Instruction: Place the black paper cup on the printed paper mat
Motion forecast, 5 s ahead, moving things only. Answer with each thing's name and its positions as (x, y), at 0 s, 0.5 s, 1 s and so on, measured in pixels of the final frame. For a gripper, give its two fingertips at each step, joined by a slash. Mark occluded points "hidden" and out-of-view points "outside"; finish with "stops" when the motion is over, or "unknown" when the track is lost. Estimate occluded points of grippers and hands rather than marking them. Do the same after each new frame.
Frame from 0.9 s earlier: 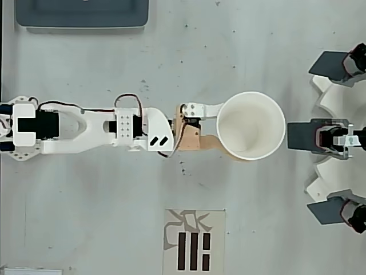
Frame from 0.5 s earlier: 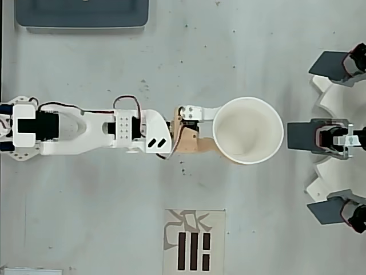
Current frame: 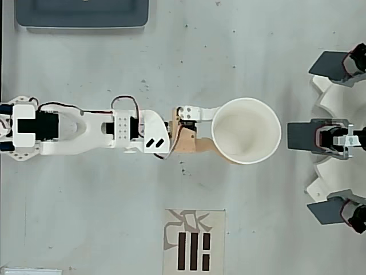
black paper cup with white interior: (245, 131) (231, 132) (208, 132) (180, 139) (162, 150) (151, 175) (148, 206) (155, 236) (173, 255) (186, 265) (191, 268)
gripper: (242, 134)/(242, 134) (231, 134)/(231, 133) (212, 134)/(212, 131) (186, 136)/(186, 133) (169, 150)/(169, 148) (159, 176)/(160, 174) (154, 205)/(154, 204) (161, 235)/(162, 233) (179, 254)/(180, 252) (193, 261)/(194, 259) (196, 266)/(197, 265)

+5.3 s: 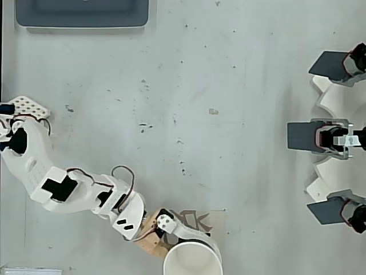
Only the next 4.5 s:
gripper: (196, 264)/(197, 263) (197, 265)/(200, 260) (180, 272)/(200, 250) (164, 267)/(186, 242) (144, 250)/(165, 225) (150, 210)/(158, 194) (166, 157)/(167, 147) (199, 138)/(199, 129) (228, 132)/(228, 126) (246, 132)/(246, 132)

